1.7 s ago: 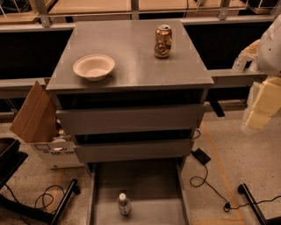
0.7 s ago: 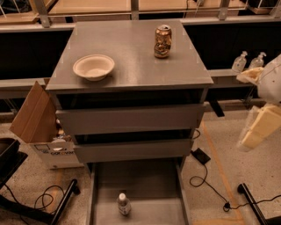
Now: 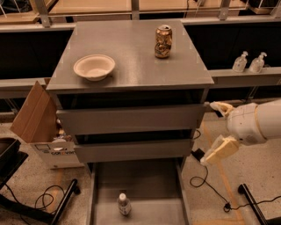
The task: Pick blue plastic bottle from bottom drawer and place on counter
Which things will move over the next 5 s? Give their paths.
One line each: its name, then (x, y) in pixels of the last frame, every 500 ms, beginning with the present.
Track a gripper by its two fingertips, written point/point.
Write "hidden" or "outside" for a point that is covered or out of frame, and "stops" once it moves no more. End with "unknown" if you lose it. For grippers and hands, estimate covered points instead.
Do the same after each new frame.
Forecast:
robot gripper: (211, 105)/(202, 162) (208, 108)/(196, 162) (201, 114)/(189, 166) (189, 138)/(176, 188) (180, 153)/(168, 201) (174, 164)/(163, 209) (161, 170)/(152, 213) (146, 173)/(138, 214) (133, 177)/(127, 216) (130, 179)/(124, 218) (125, 187)/(121, 215)

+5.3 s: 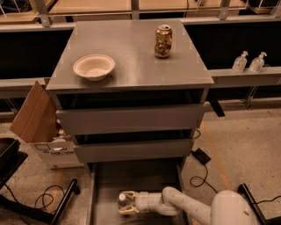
clear plastic bottle with white cap: (124, 205) (126, 204) (131, 196) (126, 190) (119, 173) (113, 133) (108, 92) (107, 93) (106, 76) (105, 45) (97, 18)
robot gripper: (121, 193)/(119, 212) (122, 193)/(120, 211) (128, 184)/(125, 202) (122, 177)/(118, 197) (115, 157)/(110, 178) (108, 118)/(103, 137) (100, 78)/(95, 95) (99, 79)/(94, 95) (98, 63)/(92, 77) (97, 34)/(90, 44) (92, 11)/(83, 15)

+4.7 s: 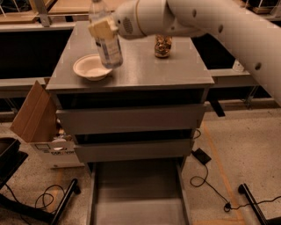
clear plastic bottle with white cap: (105, 32) (93, 12) (81, 1) (83, 4) (86, 11) (88, 17) (89, 21) (91, 26) (91, 26) (91, 26) (88, 26)
robot gripper: (97, 21)/(89, 29) (89, 5)/(80, 7) (79, 0)/(69, 0) (80, 0)/(70, 0) (83, 3)/(74, 5) (86, 7)/(77, 11) (86, 11)/(77, 16) (88, 15)/(78, 20) (88, 16)/(79, 21) (89, 16)/(77, 23) (92, 15)/(71, 28)

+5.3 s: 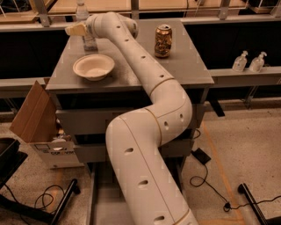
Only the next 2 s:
robot gripper: (94, 14)/(66, 31) (94, 10)/(65, 27) (94, 0)/(67, 17) (99, 0)/(72, 8) outside

